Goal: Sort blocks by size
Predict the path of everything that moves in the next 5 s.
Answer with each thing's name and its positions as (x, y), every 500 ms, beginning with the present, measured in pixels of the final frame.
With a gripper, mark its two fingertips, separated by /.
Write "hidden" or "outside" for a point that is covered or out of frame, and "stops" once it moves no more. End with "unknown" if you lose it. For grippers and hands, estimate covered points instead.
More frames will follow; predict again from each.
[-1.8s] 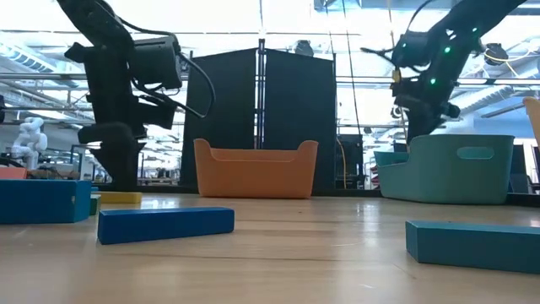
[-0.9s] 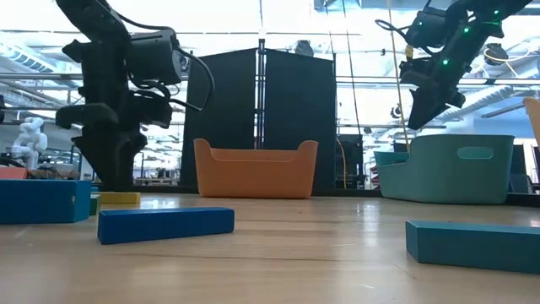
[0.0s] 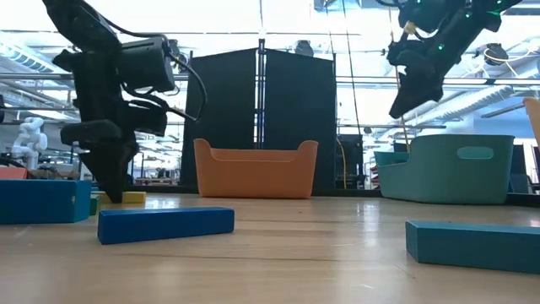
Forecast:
yellow block: (121, 198) (165, 181) (203, 152) (239, 138) (274, 124) (285, 120) (290, 120) (307, 133) (341, 130) (373, 125) (389, 128)
robot's left gripper: (122, 200)/(119, 201) (169, 184)/(167, 183) (207, 155)/(205, 151) (239, 133)/(237, 127) (279, 129)/(276, 122) (296, 118)/(293, 109) (297, 123)/(294, 111) (282, 138)/(279, 126) (241, 157)/(240, 151) (202, 138)/(203, 135) (178, 115)/(180, 114)
robot's right gripper: (391, 116)/(393, 117) (376, 92)/(375, 95) (344, 97)/(340, 96) (306, 96)/(301, 92) (310, 108)/(300, 101) (307, 117)/(299, 111) (305, 116)/(303, 114) (321, 137)/(318, 136) (355, 124)/(353, 122) (384, 115)/(383, 114) (411, 132)/(412, 131)

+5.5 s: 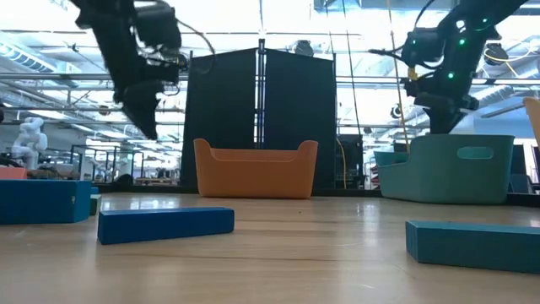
light blue block: (86, 192) (86, 192) (86, 192) (86, 192) (88, 192) (90, 192) (93, 192) (95, 193) (96, 193) (96, 193) (101, 193)
robot's left gripper: (151, 138)/(154, 139) (137, 160)/(142, 162) (124, 157)/(135, 159) (82, 164)/(96, 168) (86, 169)/(99, 173) (72, 178)/(85, 183) (69, 185)/(81, 191) (94, 175)/(107, 176) (92, 170)/(118, 174) (78, 194)/(107, 197) (90, 199)/(105, 200)
robot's right gripper: (434, 144)/(436, 144) (432, 155)/(435, 155) (419, 135)/(424, 136) (393, 97)/(397, 102) (385, 96)/(389, 100) (385, 95)/(388, 100) (386, 96)/(389, 101) (390, 99)/(393, 104) stops

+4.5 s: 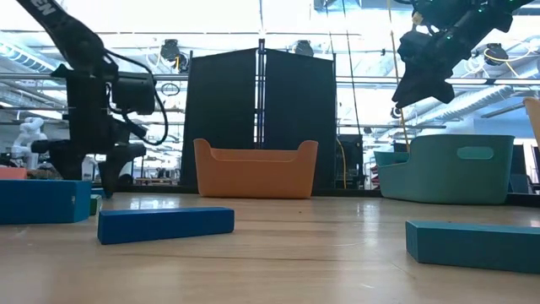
light blue block: (96, 193) (101, 193) (105, 193) (110, 191) (136, 173) (167, 143) (194, 129) (215, 125) (224, 124) (231, 128) (241, 144)
robot's left gripper: (78, 194)/(107, 197) (90, 199)/(105, 200) (92, 200)/(101, 200) (99, 195)/(106, 194) (131, 181)/(136, 177) (168, 150)/(171, 141) (195, 136)/(196, 124) (214, 135)/(214, 122) (227, 128)/(225, 114) (231, 132)/(230, 119) (229, 153)/(230, 138)
robot's right gripper: (393, 101)/(396, 106) (390, 99)/(394, 104) (389, 95)/(391, 100) (378, 74)/(378, 81) (353, 86)/(350, 91) (302, 103)/(298, 103) (266, 89)/(262, 88) (252, 108)/(245, 103) (242, 123)/(236, 119) (242, 125)/(239, 123) (249, 142)/(248, 141)

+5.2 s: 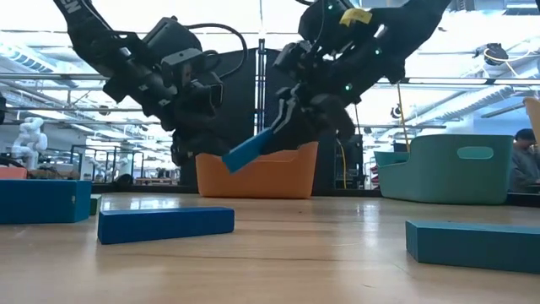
light blue block: (250, 150) (313, 133) (369, 114) (405, 123) hidden hidden hidden hidden hidden hidden hidden
light blue block: hidden hidden hidden hidden hidden hidden hidden hidden hidden (66, 180) (84, 191)
robot's left gripper: (228, 154)/(229, 139) (209, 167)/(210, 154) (182, 138)/(183, 126) (162, 145)/(164, 138) (154, 152)/(157, 146) (151, 155)/(152, 151) (143, 159)/(146, 157) (110, 165)/(114, 162) (54, 180)/(55, 180) (52, 190)/(51, 195) (62, 198)/(61, 203)
robot's right gripper: (262, 147)/(261, 146) (324, 132)/(323, 130) (378, 113)/(377, 112) (416, 117)/(416, 115) (434, 131)/(435, 130) (438, 146)/(439, 145) (424, 148)/(429, 146) (414, 124)/(419, 124) (401, 113)/(405, 114) (398, 108)/(401, 111) (396, 106)/(399, 109)

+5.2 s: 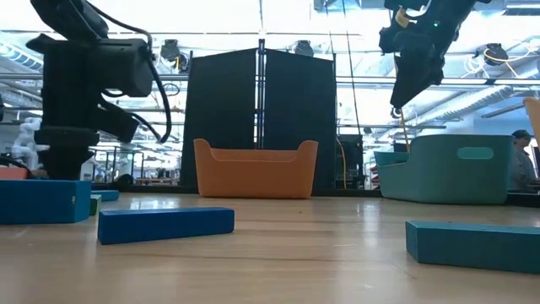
light blue block: (93, 196) (97, 196) (119, 197) (127, 197) (165, 185) (197, 168) (214, 145) (220, 131) (228, 134) (248, 145) (267, 156)
robot's left gripper: (71, 198)/(71, 203) (92, 197)/(103, 201) (111, 196)/(127, 196) (115, 207)/(123, 209) (149, 199)/(151, 199) (200, 169)/(201, 164) (213, 150)/(212, 143) (219, 139)/(218, 130) (217, 136)/(215, 127) (219, 135)/(215, 122) (223, 140)/(221, 123)
robot's right gripper: (393, 105)/(396, 107) (393, 105)/(397, 107) (394, 105)/(398, 108) (388, 116)/(392, 118) (350, 117)/(352, 121) (332, 122)/(331, 124) (313, 117)/(309, 113) (266, 119)/(260, 106) (241, 127)/(234, 114) (239, 123)/(237, 119) (267, 152)/(265, 149)

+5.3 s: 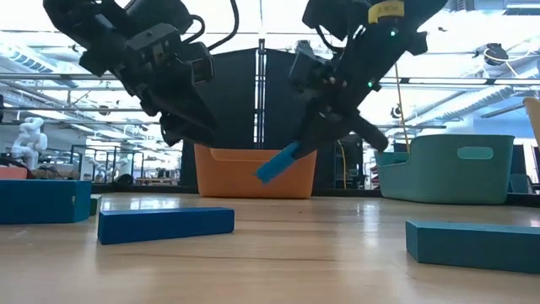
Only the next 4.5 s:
light blue block: (279, 162) (339, 144) (399, 126) hidden hidden hidden hidden hidden hidden hidden
robot's left gripper: (217, 144)/(215, 127) (210, 147)/(207, 132) (209, 152)/(210, 139) (208, 153)/(210, 139) (210, 153)/(215, 140) (211, 151)/(213, 136) (202, 149)/(201, 133) (193, 128)/(186, 109) (174, 164)/(159, 148) (158, 226)/(146, 221)
robot's right gripper: (294, 152)/(291, 149) (342, 124)/(339, 121) (413, 106)/(413, 105) (435, 118)/(437, 117) (440, 147)/(442, 146) (426, 148)/(429, 146) (411, 129)/(415, 128) (393, 62)/(394, 67) (380, 75)/(381, 79) (367, 89)/(367, 92)

